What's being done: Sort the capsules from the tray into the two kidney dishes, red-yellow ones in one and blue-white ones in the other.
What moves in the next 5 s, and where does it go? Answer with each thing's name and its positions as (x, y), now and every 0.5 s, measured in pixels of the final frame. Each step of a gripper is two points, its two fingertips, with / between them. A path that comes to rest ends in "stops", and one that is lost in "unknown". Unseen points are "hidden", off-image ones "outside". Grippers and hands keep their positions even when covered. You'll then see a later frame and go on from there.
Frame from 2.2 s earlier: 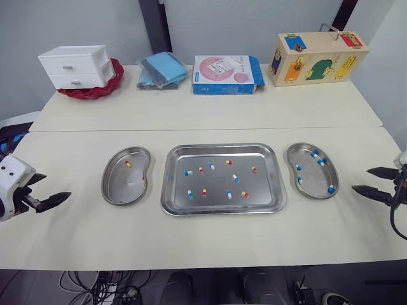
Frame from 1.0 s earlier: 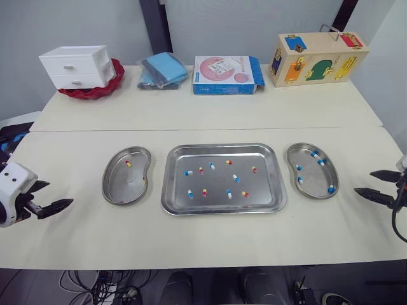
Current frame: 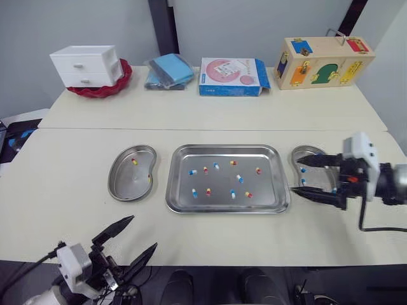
left gripper: (134, 215)/(158, 242) (144, 213)/(171, 239) (142, 208)/(170, 233) (147, 195)/(177, 219) (147, 196)/(176, 219) (143, 194)/(173, 217) (141, 198)/(169, 222) (139, 205)/(167, 229) (135, 210)/(163, 234) (152, 209)/(170, 245) (166, 213)/(178, 256)
right gripper: (296, 161)/(290, 188) (213, 161)/(203, 187) (198, 170)/(191, 191) (193, 181)/(187, 199) (193, 188)/(190, 199) (192, 189)/(192, 196) (194, 188)/(193, 196) (196, 188)/(194, 198) (195, 190)/(193, 195) (228, 163)/(229, 167) (306, 167)/(305, 171)

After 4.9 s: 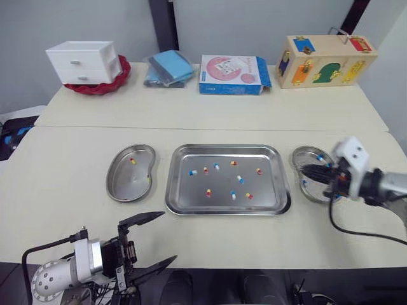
left gripper: (166, 212)/(177, 255) (165, 216)/(178, 258) (163, 215)/(177, 256) (159, 213)/(175, 252) (146, 210)/(164, 245) (74, 197)/(98, 218) (47, 189)/(71, 209) (75, 193)/(96, 217) (112, 201)/(134, 226) (137, 205)/(165, 228) (137, 201)/(169, 223)
right gripper: (301, 166)/(300, 170) (321, 168)/(319, 171) (328, 166)/(321, 173) (329, 164)/(316, 176) (335, 166)/(317, 183) (362, 195)/(350, 217) (364, 201)/(354, 223) (339, 190)/(332, 216) (275, 171)/(269, 199) (204, 157)/(196, 181) (191, 164)/(184, 182)

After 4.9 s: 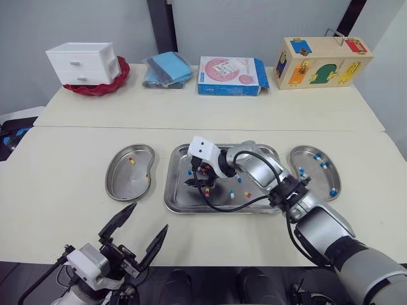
blue-white capsule: (191, 172) hidden hidden hidden hidden hidden (313, 180) (308, 177) stops
left gripper: (137, 203)/(168, 224) (141, 190)/(174, 213) (147, 188)/(178, 212) (162, 194)/(187, 226) (177, 209)/(191, 250) (172, 213)/(187, 253) (170, 213)/(185, 253) (165, 210)/(182, 247) (135, 198)/(154, 226) (42, 191)/(66, 210) (45, 190)/(67, 210)
right gripper: (191, 164)/(184, 182) (188, 168)/(184, 180) (194, 168)/(193, 173) (230, 161)/(230, 166) (317, 166)/(315, 170) (325, 168)/(321, 172) (330, 167)/(320, 175) (336, 165)/(317, 181) (345, 175)/(327, 192) (373, 200)/(362, 222) (361, 206)/(351, 229)

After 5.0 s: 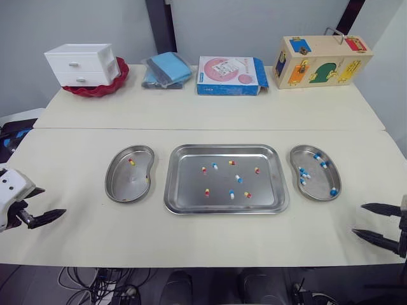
red-yellow capsule: (207, 193) (209, 192) (209, 191) (211, 191) (210, 191) (205, 188) (201, 185) hidden hidden (133, 168) (127, 169)
left gripper: (45, 190)/(67, 210) (113, 175)/(125, 203) (187, 171)/(187, 201) (209, 175)/(208, 200) (212, 181)/(211, 197) (208, 181)/(208, 193) (204, 181)/(204, 188) (155, 166)/(159, 172) (134, 166)/(139, 171) (132, 163)/(142, 172) (129, 160)/(147, 175)
right gripper: (361, 206)/(351, 229) (311, 213)/(302, 244) (299, 219)/(291, 254) (296, 220)/(286, 253) (295, 219)/(284, 251) (293, 220)/(283, 254) (292, 221)/(282, 256) (284, 219)/(280, 258) (280, 213)/(277, 251) stops

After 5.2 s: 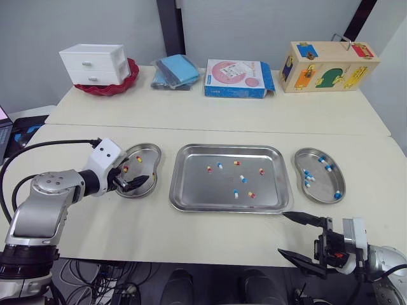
left gripper: (128, 158)/(149, 176) (83, 179)/(106, 196) (42, 198)/(68, 213) (47, 196)/(73, 212) (91, 179)/(111, 199) (167, 157)/(178, 181) (183, 160)/(191, 178) (200, 162)/(205, 174) (206, 163)/(209, 171) (197, 160)/(199, 167) (164, 160)/(168, 165)
right gripper: (282, 213)/(277, 249) (334, 213)/(326, 237) (372, 209)/(359, 228) (367, 208)/(355, 228) (338, 209)/(329, 235) (299, 211)/(290, 244) (300, 211)/(288, 242) (301, 211)/(285, 239) (300, 211)/(284, 239) (298, 210)/(283, 239) (291, 210)/(280, 243)

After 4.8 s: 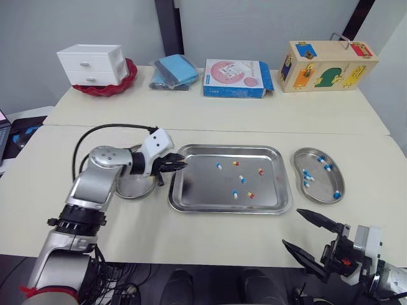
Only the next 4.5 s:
left gripper: (185, 158)/(188, 164) (132, 163)/(139, 168) (125, 163)/(132, 168) (120, 159)/(141, 174) (111, 166)/(133, 182) (60, 183)/(87, 198) (49, 189)/(77, 204) (103, 196)/(126, 220) (137, 204)/(162, 230) (140, 203)/(167, 227)
right gripper: (296, 209)/(282, 240) (283, 211)/(278, 248) (281, 213)/(277, 250) (284, 216)/(279, 252) (299, 214)/(292, 245) (352, 204)/(340, 225) (371, 197)/(357, 215) (362, 191)/(351, 212) (285, 161)/(275, 188) (239, 159)/(226, 180)

